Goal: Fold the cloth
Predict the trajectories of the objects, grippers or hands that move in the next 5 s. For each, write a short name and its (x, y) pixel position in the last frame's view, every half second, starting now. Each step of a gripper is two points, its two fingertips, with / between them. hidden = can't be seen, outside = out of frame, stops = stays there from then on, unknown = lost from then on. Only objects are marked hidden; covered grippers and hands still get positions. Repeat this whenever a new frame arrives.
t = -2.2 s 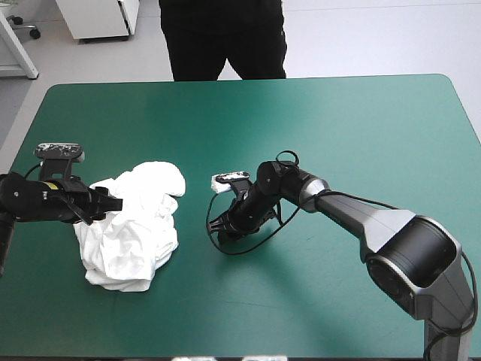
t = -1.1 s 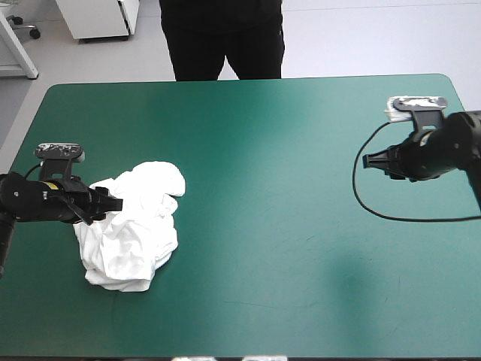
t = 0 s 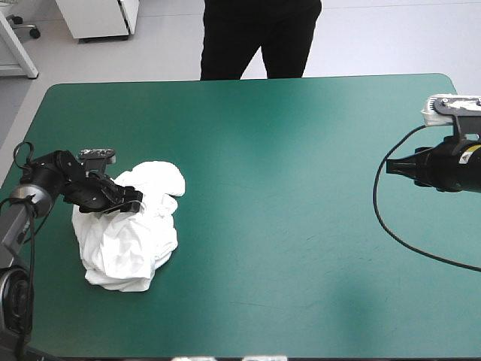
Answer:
white T-shirt: (131, 226) (171, 234) (211, 242) (245, 249) (250, 250) stops
left gripper: (130, 191)/(123, 211) (172, 206)/(166, 219) (213, 221)/(210, 228) (248, 234)/(246, 237) (256, 221)/(246, 230) (223, 180)/(206, 198) (175, 167)/(163, 189) (181, 202)/(171, 224) (188, 237)/(179, 258) (192, 247)/(184, 259) (192, 253)/(188, 258)
right gripper: (417, 183)/(418, 150) (414, 183)/(415, 150) (410, 182)/(412, 149) (407, 182)/(410, 149) (407, 182)/(410, 149) (407, 182)/(409, 149) (406, 182)/(408, 149) (405, 181)/(408, 148) (404, 181)/(408, 148) (395, 181)/(398, 148) (350, 192)/(349, 162)

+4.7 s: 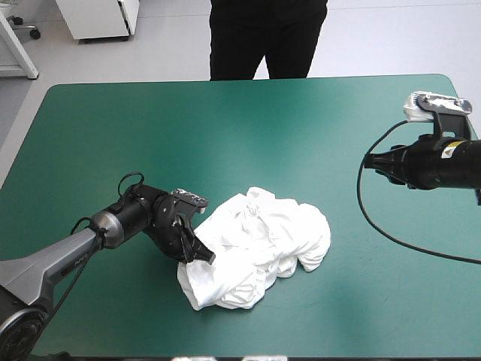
white T-shirt: (250, 250) (250, 250) (250, 250) (250, 250) (250, 249) (247, 233) (253, 186) (255, 133) (258, 133) (268, 169) (276, 201)
left gripper: (193, 250)/(186, 259) (192, 254)/(189, 258) (192, 254)/(189, 258) (192, 254)/(189, 258) (191, 253)/(188, 257) (183, 212)/(180, 216) (152, 130)/(150, 135) (91, 41)/(88, 47) (73, 24)/(71, 32) (100, 64)/(98, 71) (160, 125)/(157, 129)
right gripper: (391, 181)/(394, 148) (331, 200)/(330, 173) (320, 219)/(324, 197) (314, 231)/(327, 221) (315, 234)/(324, 231) (325, 210)/(327, 207) (346, 139)/(347, 135) (401, 46)/(404, 41) (425, 37)/(428, 31) (405, 93)/(407, 87) (351, 125)/(353, 121)

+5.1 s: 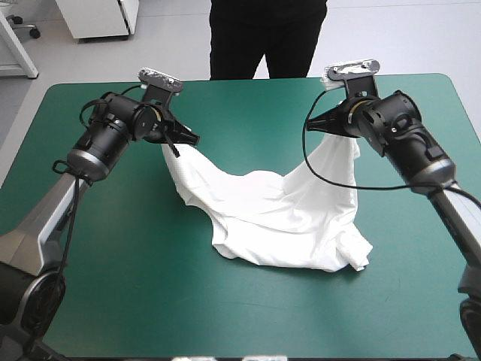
left gripper: (175, 140)/(172, 143) (180, 144)/(177, 146) (171, 128)/(165, 141) (165, 123)/(158, 143) (169, 137)/(163, 156) (183, 150)/(177, 164) (187, 158)/(185, 163) stops
right gripper: (337, 132)/(340, 129) (340, 140)/(343, 137) (342, 144)/(345, 130) (350, 146)/(352, 122) (365, 143)/(364, 113) (365, 144)/(364, 114) (367, 146)/(364, 115) (351, 207)/(347, 178) (351, 254)/(350, 228) (344, 264)/(355, 244) (350, 258)/(353, 253)

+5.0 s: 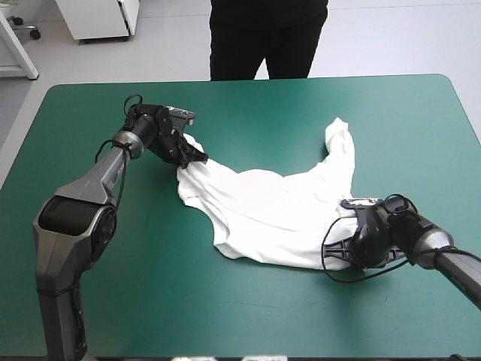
white T-shirt: (277, 209) (263, 174) (254, 159) (254, 177) (253, 195) (260, 210) (262, 204) (263, 209) stops
left gripper: (187, 159)/(185, 162) (154, 116)/(152, 120) (130, 86)/(127, 91) (121, 78)/(118, 83) (112, 70)/(109, 76) (134, 78)/(131, 83) (167, 100)/(164, 104) (179, 119)/(174, 123) (191, 123)/(175, 132) (166, 100)/(152, 119) (146, 125)/(135, 151)
right gripper: (351, 257)/(353, 254) (367, 166)/(369, 162) (378, 108)/(380, 103) (382, 102)/(384, 97) (385, 97)/(388, 92) (369, 104)/(371, 100) (339, 120)/(341, 116) (337, 135)/(342, 133) (332, 138)/(350, 142) (346, 135)/(358, 123) (367, 129)/(370, 103)

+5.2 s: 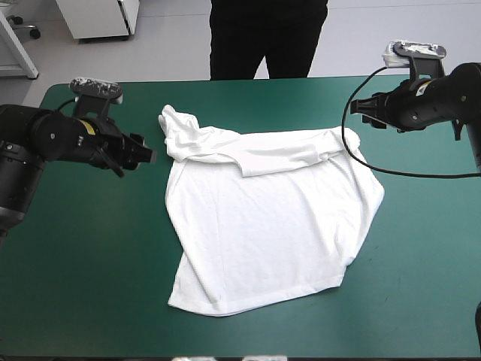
white T-shirt: (263, 210) (263, 210) (263, 210) (263, 210) (263, 210) (263, 210) (263, 210) (264, 209) (273, 177) (277, 136) (266, 130)
left gripper: (141, 140)/(132, 167) (180, 246)/(166, 270) (183, 275)/(168, 295) (183, 282)/(173, 296) (184, 289)/(177, 298) (184, 295)/(181, 299) (184, 295)/(181, 299) (191, 283)/(188, 286) (176, 167)/(173, 172) (126, 43)/(123, 49) outside
right gripper: (374, 126)/(375, 98) (374, 126)/(375, 98) (374, 127)/(375, 98) (370, 148)/(380, 129) (366, 169)/(384, 159) (362, 190)/(389, 190) (363, 197)/(386, 199) (361, 199)/(365, 199) (377, 157)/(379, 154) (390, 79)/(392, 75) outside

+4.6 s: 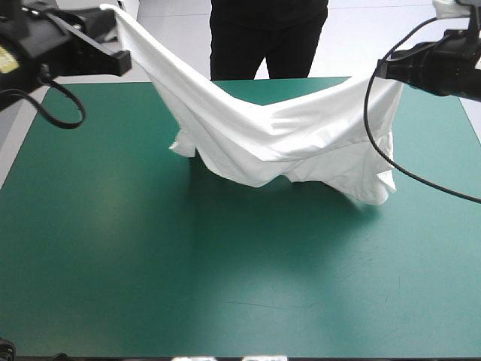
white T-shirt: (278, 128) (263, 130) (259, 150) (268, 188) (268, 201) stops
left gripper: (114, 17)/(111, 23) outside outside (153, 46)/(150, 51) (181, 94)/(178, 97) (188, 121)/(182, 125) (193, 113)/(174, 123) (186, 129)/(170, 149) (192, 172)/(176, 197) (212, 245)/(193, 265) (213, 267)/(195, 286)
right gripper: (392, 62)/(395, 57) outside outside (379, 54)/(381, 49) (342, 97)/(345, 94) (338, 123)/(345, 122) (341, 117)/(362, 116) (365, 138)/(373, 120) (381, 154)/(381, 123) stops

